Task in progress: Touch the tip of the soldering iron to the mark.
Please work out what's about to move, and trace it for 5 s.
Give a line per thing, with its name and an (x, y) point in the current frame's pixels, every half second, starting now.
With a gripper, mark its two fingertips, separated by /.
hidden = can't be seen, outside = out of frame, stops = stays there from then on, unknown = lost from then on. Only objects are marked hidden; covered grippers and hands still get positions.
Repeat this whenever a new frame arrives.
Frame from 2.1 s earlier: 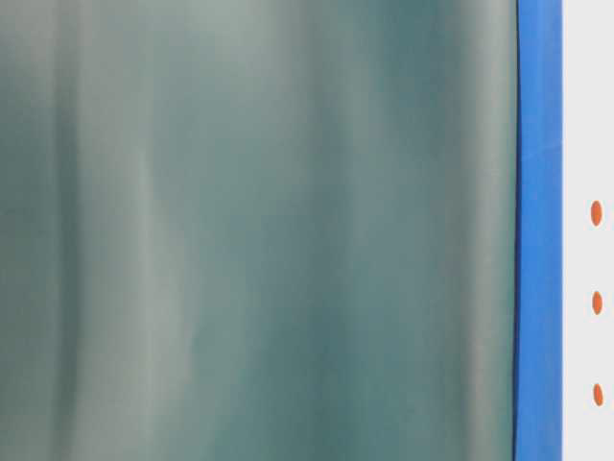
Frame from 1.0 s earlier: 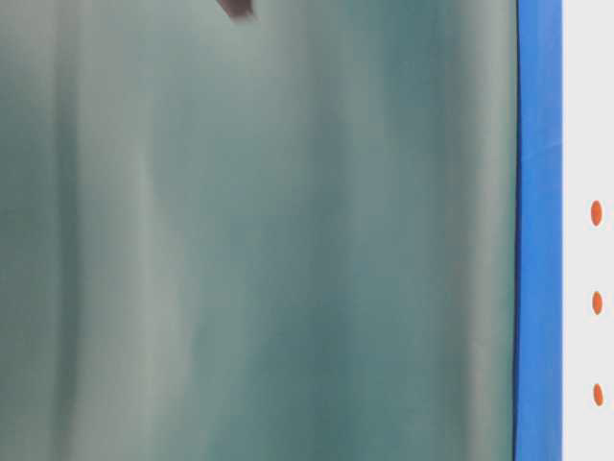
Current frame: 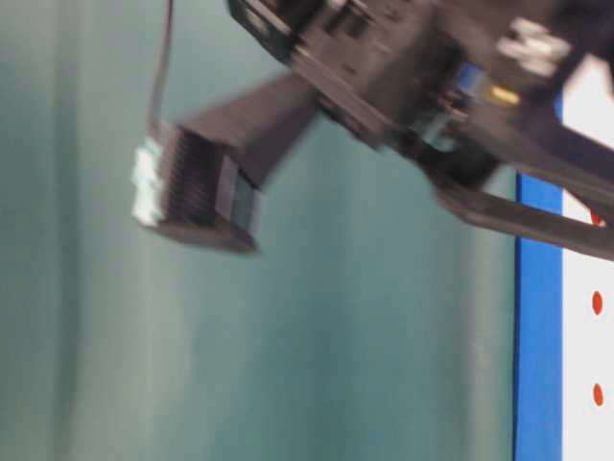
red soldering iron: hidden hidden hidden hidden hidden (596, 266) (520, 268) (463, 240) (453, 226) (459, 213) (466, 199)
black robot gripper: outside outside outside outside outside outside (546, 246)/(534, 239) (481, 218)/(473, 212) (467, 205)/(460, 201) (472, 189)/(465, 186) (477, 173)/(470, 171)

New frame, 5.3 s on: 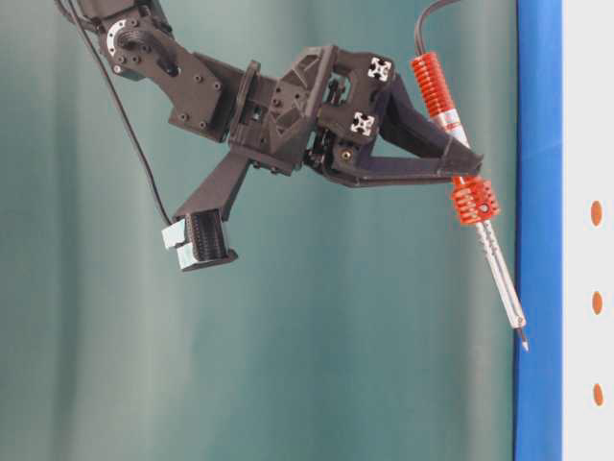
red soldering iron: (470, 190) (466, 204) (509, 228) (536, 238) (543, 239) (546, 238) (546, 238) (546, 238) (544, 238) (452, 233) (421, 223)
black robot gripper: (481, 163)/(473, 161) (477, 178)/(470, 175) (521, 205)/(513, 202) (547, 216)/(540, 213) (554, 216)/(546, 213) (557, 215)/(550, 212) (557, 215)/(550, 212) (557, 215)/(550, 212) (556, 215)/(548, 212) (463, 210)/(456, 207) (431, 199)/(425, 197)

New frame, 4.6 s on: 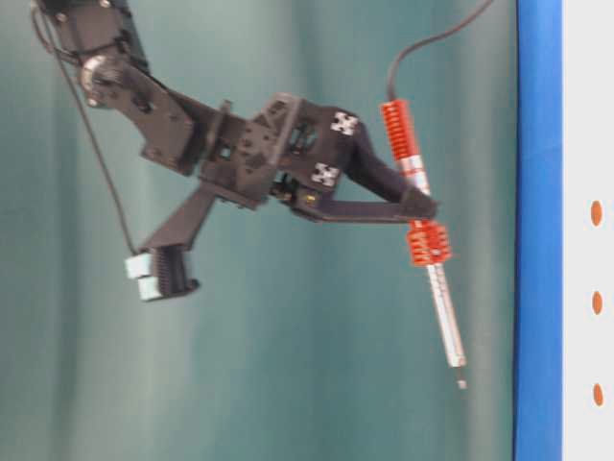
red soldering iron: (426, 231) (419, 221) (432, 151) (433, 127) (458, 135) (523, 145) (548, 150) stops
black robot gripper: (436, 208)/(430, 206) (430, 197)/(423, 194) (441, 127)/(434, 125) (442, 102)/(436, 101) (468, 110)/(461, 109) (535, 120)/(527, 119) (561, 124)/(552, 122) (560, 124)/(552, 122) (560, 124)/(552, 122) (560, 124)/(552, 122) (562, 119)/(554, 118)

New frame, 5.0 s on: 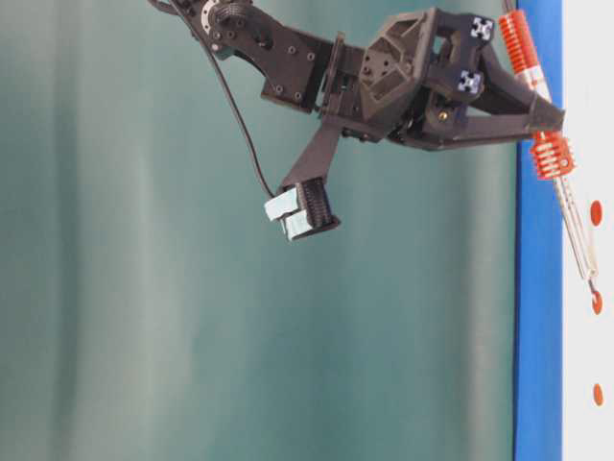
red soldering iron: (549, 146) (460, 153) (396, 153) (430, 119) (464, 84) (512, 65) (538, 64) (539, 64) (541, 61) stops
black robot gripper: (562, 119)/(554, 118) (471, 128)/(463, 126) (406, 128)/(399, 126) (438, 93)/(431, 92) (472, 58)/(465, 57) (522, 38)/(514, 38) (551, 36)/(542, 36) (551, 35)/(543, 35) (554, 33)/(545, 33) stops

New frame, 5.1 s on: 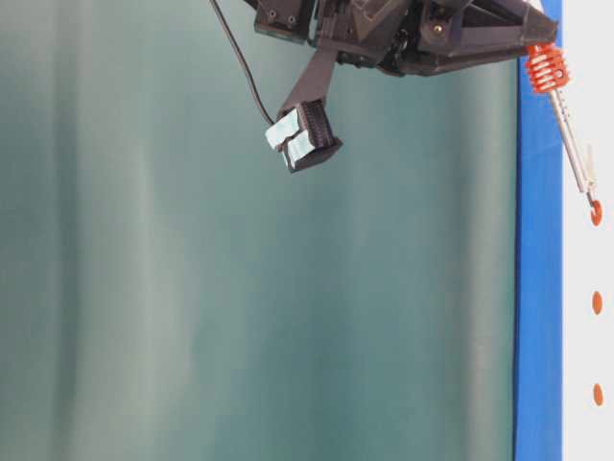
red soldering iron: (543, 60) (467, 68) (424, 68) (435, 41) (457, 11) (547, 63) (580, 96) hidden hidden hidden hidden
black robot gripper: (555, 31)/(547, 31) (476, 41)/(468, 40) (433, 40)/(426, 40) outside outside outside outside outside outside outside outside

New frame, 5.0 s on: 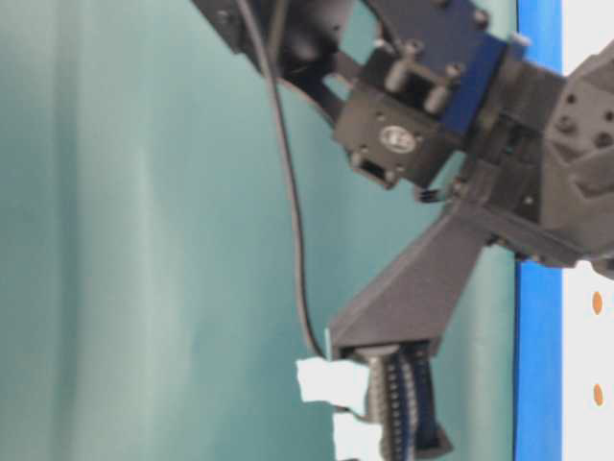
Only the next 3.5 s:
black robot gripper: outside outside outside outside outside (588, 197)/(580, 191) (518, 191)/(510, 186) (424, 179)/(418, 174)

